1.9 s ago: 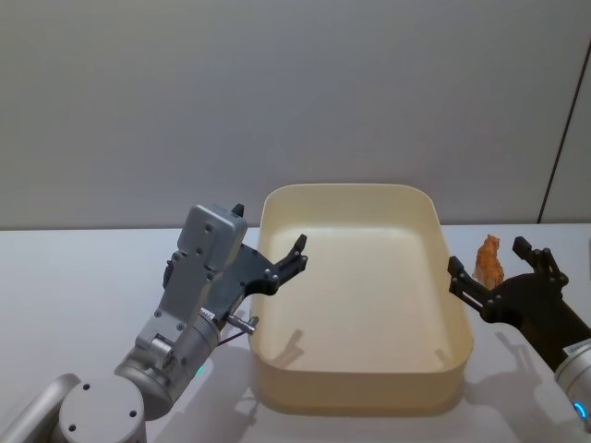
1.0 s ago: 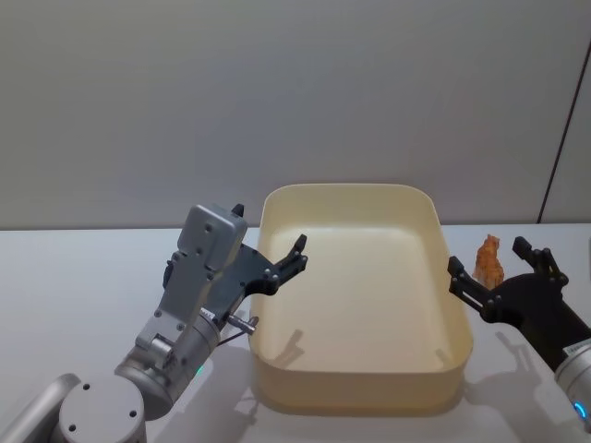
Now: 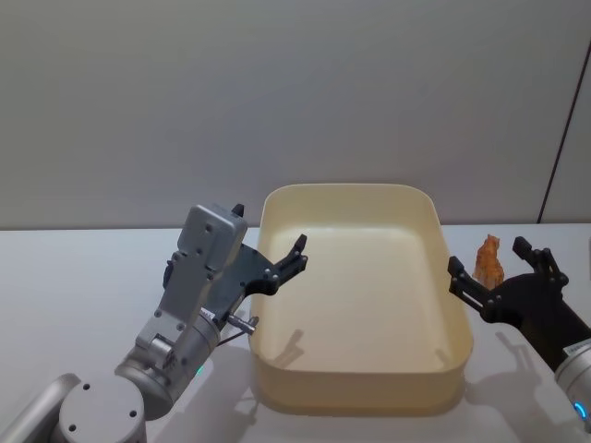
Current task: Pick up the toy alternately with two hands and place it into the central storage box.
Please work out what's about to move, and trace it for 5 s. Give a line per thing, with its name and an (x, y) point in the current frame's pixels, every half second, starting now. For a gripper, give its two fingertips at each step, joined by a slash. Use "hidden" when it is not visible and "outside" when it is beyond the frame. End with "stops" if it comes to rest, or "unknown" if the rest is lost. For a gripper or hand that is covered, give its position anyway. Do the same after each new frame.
yellow toy animal: hidden hidden (549, 302) (549, 302) (549, 302) (549, 302) (549, 302) (548, 299) (553, 285) (522, 251) (452, 260)
robot's right gripper: (452, 262)/(514, 242) (452, 262)/(514, 242) (474, 266)/(537, 247) (523, 278)/(588, 262) (521, 297)/(582, 282) (517, 300)/(577, 286) (523, 301)/(567, 291) (533, 300)/(556, 295) (533, 288)/(556, 282) (512, 251)/(535, 243) (428, 225)/(451, 213)

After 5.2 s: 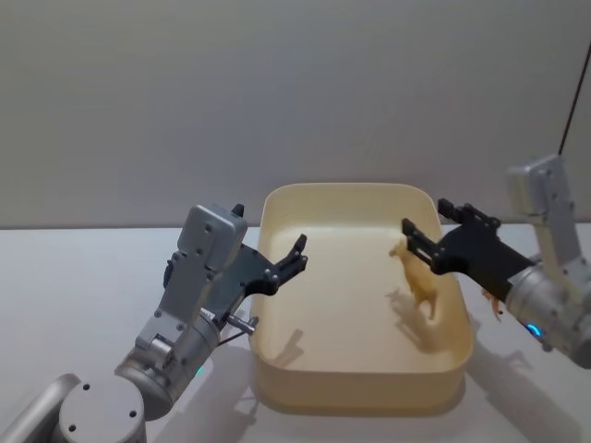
yellow toy animal: (416, 276) (404, 321) stops
orange toy tiger: (489, 270) (489, 270) (489, 270) (489, 270) (489, 270) (489, 270) (489, 269) (488, 261) (488, 253) (473, 218) (443, 177)
robot's right gripper: (405, 224)/(436, 206) (416, 221)/(468, 194) (498, 230)/(555, 209) (521, 258)/(579, 239) (496, 272)/(552, 255) (482, 271)/(536, 256) (469, 269)/(515, 256) (476, 266)/(498, 259) (480, 257)/(496, 252) (490, 205)/(508, 200) (446, 173)/(463, 166)

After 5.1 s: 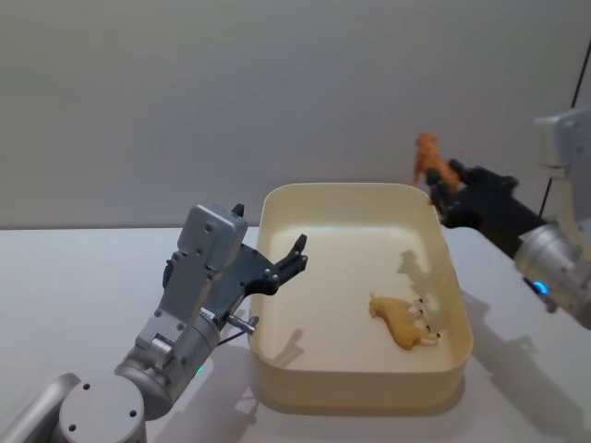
orange toy tiger: (437, 169) (345, 281) stops
black toy bear: (175, 281) (175, 281) (175, 281) hidden hidden hidden hidden (175, 281) (175, 281) (174, 281) (177, 247)
robot's left gripper: (238, 219)/(296, 248) (238, 219)/(296, 248) (238, 219)/(296, 248) (238, 219)/(296, 248) (219, 222)/(278, 246) (177, 238)/(237, 253) (157, 253)/(215, 263) (143, 275)/(200, 279) (143, 292)/(194, 291) (155, 296)/(180, 295) (162, 263)/(181, 264)
robot's right gripper: (429, 174)/(445, 167) (358, 186)/(390, 168) (397, 181)/(448, 155) (460, 176)/(514, 153) (477, 175)/(533, 152) (483, 174)/(539, 151) stops

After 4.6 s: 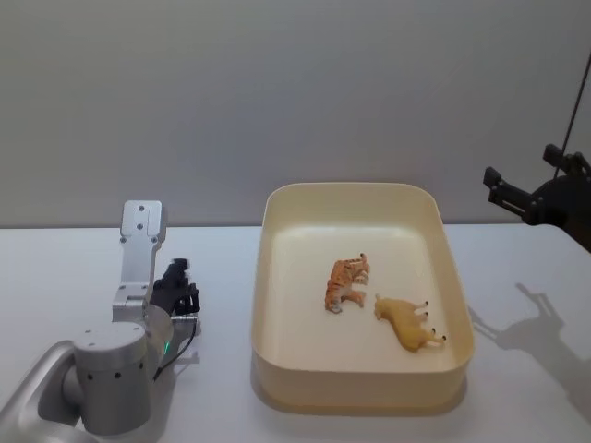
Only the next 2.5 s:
black toy bear: (174, 281) (178, 238) (214, 192) (247, 213) (279, 251) (298, 273)
robot's left gripper: (157, 296)/(178, 295) (165, 253)/(184, 253) (201, 202)/(220, 204) (250, 183)/(268, 188) (293, 189)/(324, 203) (301, 190)/(349, 214)

